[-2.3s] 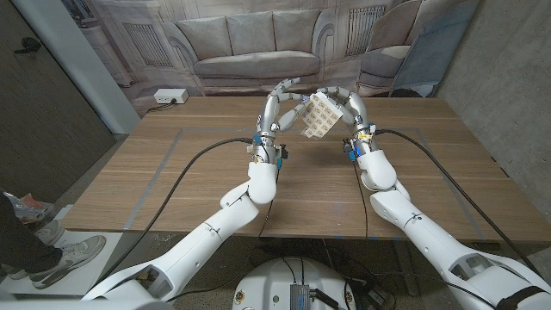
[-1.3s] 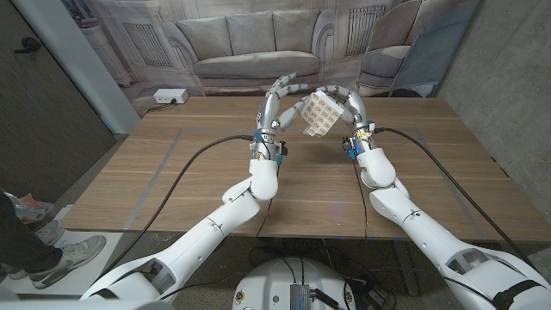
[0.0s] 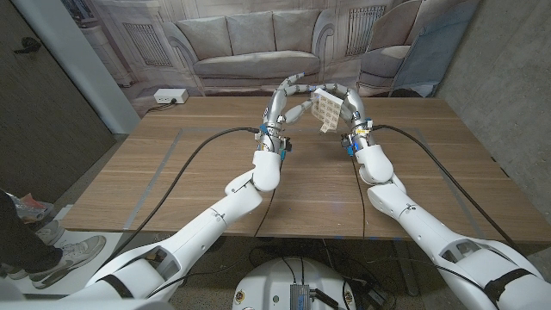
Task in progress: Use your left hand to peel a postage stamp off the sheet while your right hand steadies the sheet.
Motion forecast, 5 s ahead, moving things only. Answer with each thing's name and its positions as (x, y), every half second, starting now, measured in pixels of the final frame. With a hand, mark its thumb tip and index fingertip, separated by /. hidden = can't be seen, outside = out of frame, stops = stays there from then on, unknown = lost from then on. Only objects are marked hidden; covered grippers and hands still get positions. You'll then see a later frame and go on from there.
sheet of postage stamps: (327, 109) (323, 110) (320, 110) (321, 107) (319, 110) (319, 110) (318, 110) (317, 110) (318, 110) (321, 110) (318, 126)
small postage stamp: (316, 96) (313, 97) (310, 97) (310, 97) (308, 98) (306, 99) (302, 100) (299, 101) (292, 99) (287, 100) (284, 100)
left hand: (316, 100)/(314, 89) (314, 97)/(312, 90) (311, 96)/(311, 91) (310, 96)/(310, 92) (308, 98)/(309, 94) (304, 102)/(306, 97) (300, 102)/(302, 97) (295, 102)/(299, 97) (290, 101)/(292, 97) (286, 101)/(286, 98) (283, 101)/(282, 97)

